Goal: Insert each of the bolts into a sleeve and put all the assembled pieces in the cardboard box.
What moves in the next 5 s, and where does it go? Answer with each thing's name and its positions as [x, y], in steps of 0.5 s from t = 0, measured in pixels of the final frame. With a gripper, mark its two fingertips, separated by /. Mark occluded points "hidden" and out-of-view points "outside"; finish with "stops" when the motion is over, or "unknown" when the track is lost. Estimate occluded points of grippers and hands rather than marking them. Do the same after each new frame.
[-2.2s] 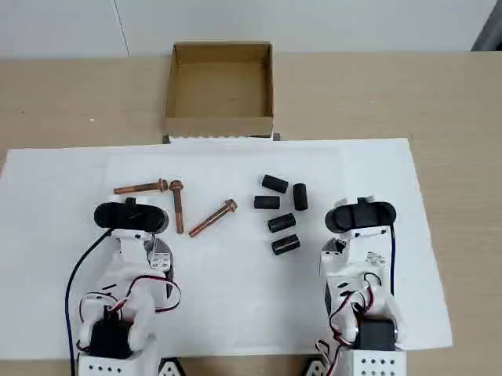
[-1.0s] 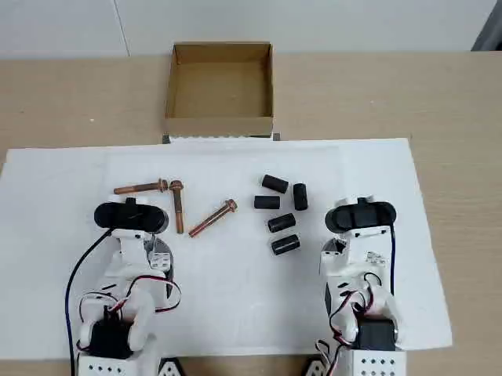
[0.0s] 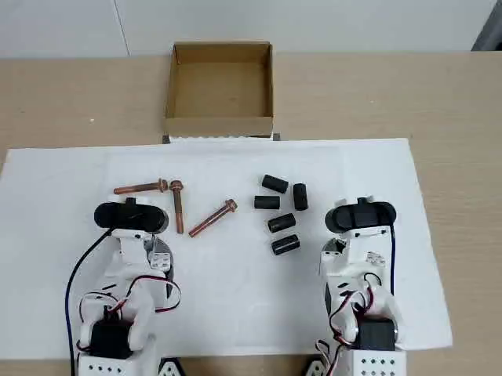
left gripper: [151, 237]/[156, 237] [151, 237]/[156, 237] [151, 237]/[156, 237] [160, 236]/[165, 236] [165, 227]/[170, 228] [155, 206]/[162, 206] [147, 188]/[155, 188] [146, 186]/[155, 187] [145, 188]/[154, 189] [136, 194]/[145, 195] [124, 195]/[135, 196]
right gripper: [333, 239]/[339, 238] [333, 239]/[339, 238] [333, 239]/[339, 238] [333, 239]/[339, 238] [333, 239]/[339, 238] [333, 239]/[339, 238] [334, 237]/[339, 236] [336, 227]/[342, 227] [338, 215]/[344, 215] [327, 198]/[337, 197] [303, 186]/[320, 183]

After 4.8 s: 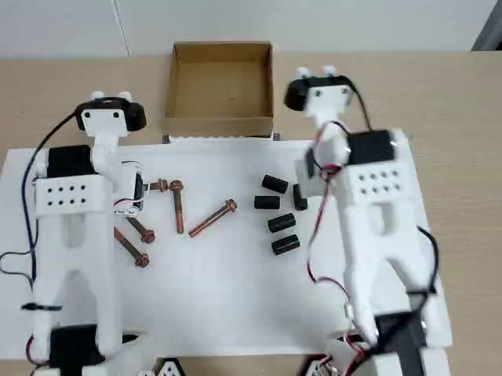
copper-colored bolt: [213, 219] [213, 219] [213, 219] [213, 219] [213, 219] [213, 219] [213, 219] [213, 219] [215, 217] [218, 213] [216, 209]
black sleeve: [300, 197] [300, 197] [299, 197] [299, 197] [298, 193] [326, 191] [343, 188] [343, 187] [343, 187] [344, 187] [352, 193]
left gripper: [124, 195]/[133, 196] [125, 195]/[136, 196] [126, 198]/[139, 199] [129, 207]/[143, 208] [146, 212]/[160, 214] [183, 206]/[197, 211] [201, 201]/[216, 210] [211, 204]/[225, 216] [216, 207]/[226, 217] [219, 207]/[226, 214] [217, 198]/[225, 204]
right gripper: [311, 186]/[324, 184] [290, 186]/[315, 182] [288, 194]/[312, 190] [290, 196]/[309, 193] [290, 192]/[305, 189] [318, 188]/[334, 187] [335, 185]/[351, 185] [335, 185]/[351, 184] [335, 185]/[351, 184] [336, 185]/[351, 184] [344, 193]/[360, 192]

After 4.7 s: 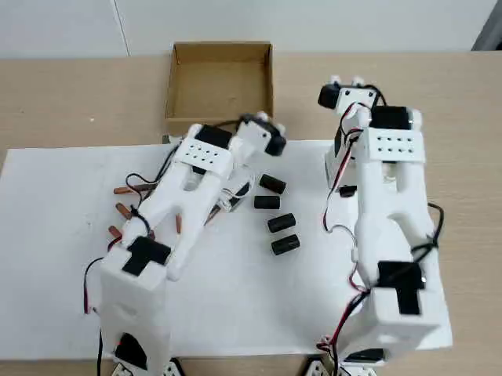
copper-colored bolt: [219, 207] [214, 210] [211, 211] [212, 206] [209, 213] [209, 222] [212, 210] [213, 199] [222, 208] stops
black sleeve: [347, 184] [355, 199] [362, 211] [348, 209] [298, 209] [288, 217] [265, 231] [248, 230] stops
left gripper: [220, 199]/[227, 205] [215, 198]/[224, 203] [211, 197]/[220, 200] [208, 194]/[220, 196] [202, 195]/[216, 196] [199, 204]/[212, 203] [198, 196]/[214, 193] [195, 189]/[212, 183] [203, 195]/[221, 190] stops
right gripper: [339, 182]/[355, 181] [347, 200]/[364, 200] [352, 215]/[371, 215] [338, 212]/[357, 212] [289, 214]/[307, 210] [278, 222]/[296, 215] [255, 237]/[273, 227] [238, 237]/[256, 226] stops

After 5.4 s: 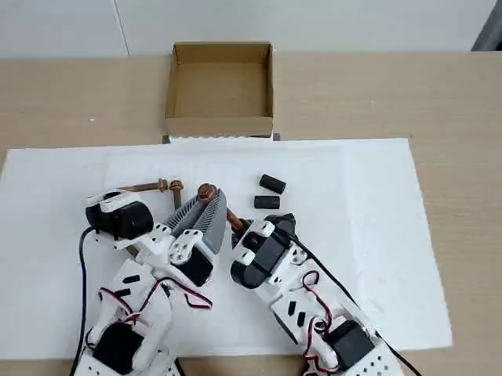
copper-colored bolt: [221, 208] [238, 228] [246, 235] [249, 240] [264, 231] [262, 188] [260, 145] [259, 110] hidden hidden [261, 92]
black sleeve: [246, 231] hidden hidden hidden [260, 228] [258, 184] [257, 140] [251, 101] [237, 91] hidden hidden
left gripper: [202, 195]/[220, 190] [219, 214]/[236, 211] [230, 222]/[243, 226] [224, 215]/[241, 233] [175, 193]/[180, 195] [169, 205]/[174, 207] [163, 217]/[168, 218] [158, 226]/[163, 227] stops
right gripper: [235, 237]/[253, 226] [234, 240]/[251, 228] [235, 239]/[252, 227] [235, 240]/[252, 229] [251, 233]/[268, 223] [250, 189]/[267, 180] [249, 144]/[265, 136] [244, 105]/[259, 97] [231, 95]/[248, 83] [235, 102]/[258, 85] [251, 126]/[273, 112]

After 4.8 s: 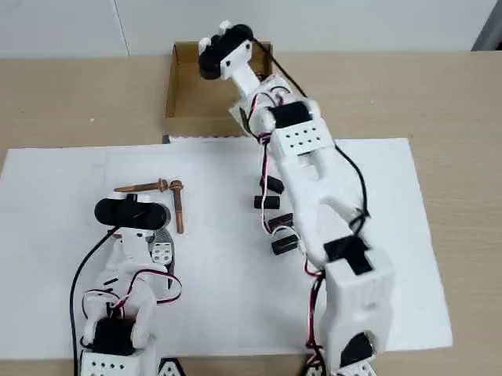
left gripper: [158, 226]/[163, 227] [158, 226]/[163, 227] [158, 226]/[163, 227] [158, 226]/[163, 227] [158, 226]/[163, 227] [158, 226]/[163, 227] [155, 225]/[161, 226] [151, 217]/[157, 218] [152, 200]/[163, 201] [167, 187]/[188, 190] [171, 192]/[198, 193]
right gripper: [241, 109]/[264, 93] [266, 152]/[288, 139] [267, 189]/[287, 174] [265, 194]/[280, 175] [266, 198]/[275, 182] [272, 198]/[281, 186] [296, 206]/[307, 195] [327, 232]/[339, 222] [341, 255]/[355, 246] [347, 262]/[362, 254] [347, 258]/[362, 251]

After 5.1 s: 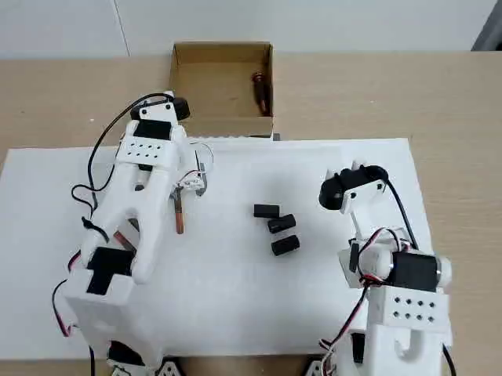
copper-colored bolt: [178, 207] [178, 207] [178, 207] [176, 207] [173, 207] [179, 203] [186, 183] [175, 185] [168, 198] [165, 211] [169, 212]
black sleeve: hidden hidden hidden hidden hidden hidden hidden [326, 226] [291, 230] [258, 231] [246, 233]
left gripper: [170, 193]/[199, 194] [166, 202]/[193, 199] [164, 195]/[190, 190] [165, 196]/[183, 192] [166, 198]/[177, 197] [173, 193]/[184, 192] [181, 167]/[192, 167] [172, 165]/[183, 166] [164, 182]/[177, 182] [161, 196]/[175, 194] [163, 197]/[177, 194]
right gripper: [347, 258]/[362, 251] [347, 258]/[362, 251] [347, 258]/[362, 251] [347, 258]/[362, 251] [347, 258]/[362, 251] [347, 258]/[362, 251] [342, 251]/[358, 245] [317, 228]/[335, 224] [282, 234]/[299, 227] [250, 238]/[267, 227] [236, 240]/[254, 228]

